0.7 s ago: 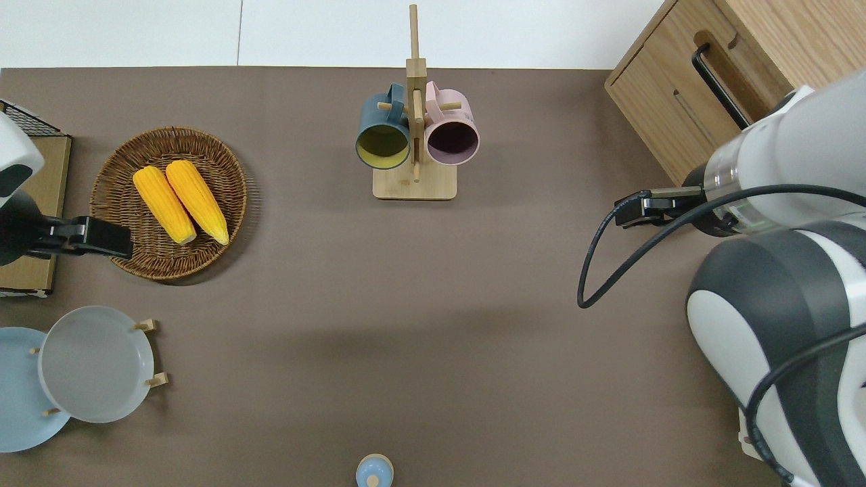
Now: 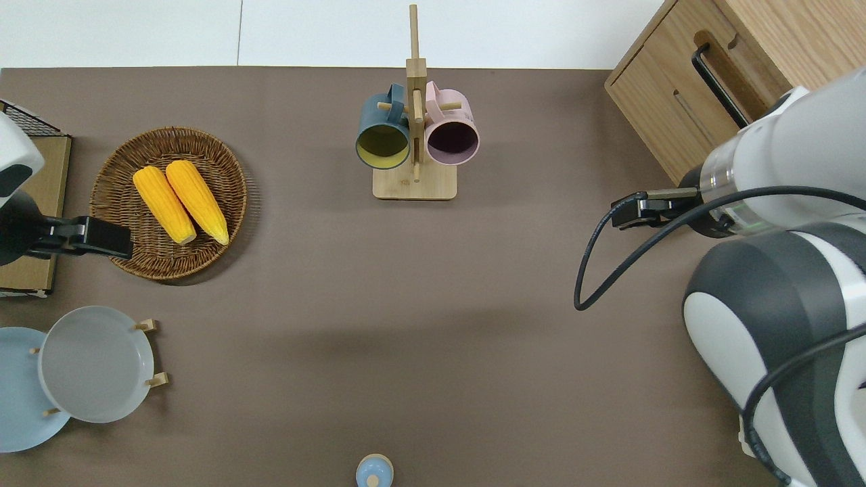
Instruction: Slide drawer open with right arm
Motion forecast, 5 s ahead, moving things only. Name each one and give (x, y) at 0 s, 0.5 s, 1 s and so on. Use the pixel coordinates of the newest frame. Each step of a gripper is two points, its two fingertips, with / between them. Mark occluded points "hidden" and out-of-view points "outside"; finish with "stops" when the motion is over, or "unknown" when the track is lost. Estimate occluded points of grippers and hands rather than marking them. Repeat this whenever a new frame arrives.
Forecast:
wooden drawer with black handle: (804, 57) (804, 57) (804, 57) (804, 57) (804, 57) (804, 57) (804, 57) (804, 57) (804, 57) (797, 61) (753, 89)
robot's right gripper: (699, 222)/(630, 223) (705, 223)/(635, 223) (737, 205)/(659, 215) (746, 171)/(668, 196) (727, 138)/(667, 170) (718, 108)/(675, 138) (741, 77)/(703, 107) (751, 70)/(719, 97) (737, 81)/(730, 87) (730, 84)/(723, 89) (676, 117)/(670, 122)

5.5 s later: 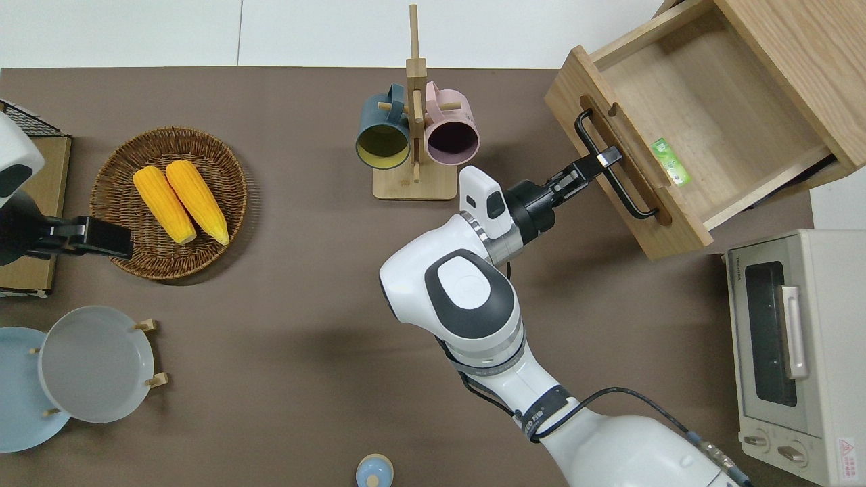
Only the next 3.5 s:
wooden drawer with black handle: (700, 123) (674, 139) stops
small green packet: (670, 161) (642, 180) (638, 186) (639, 187) (639, 187) (639, 187) (639, 187) hidden
robot's right gripper: (615, 152)/(610, 156) (583, 174)/(578, 178) (579, 174)/(573, 179) (572, 172)/(551, 191) (562, 186)/(536, 207) (556, 204)/(508, 224) (611, 214)/(539, 228) (668, 212)/(592, 219)

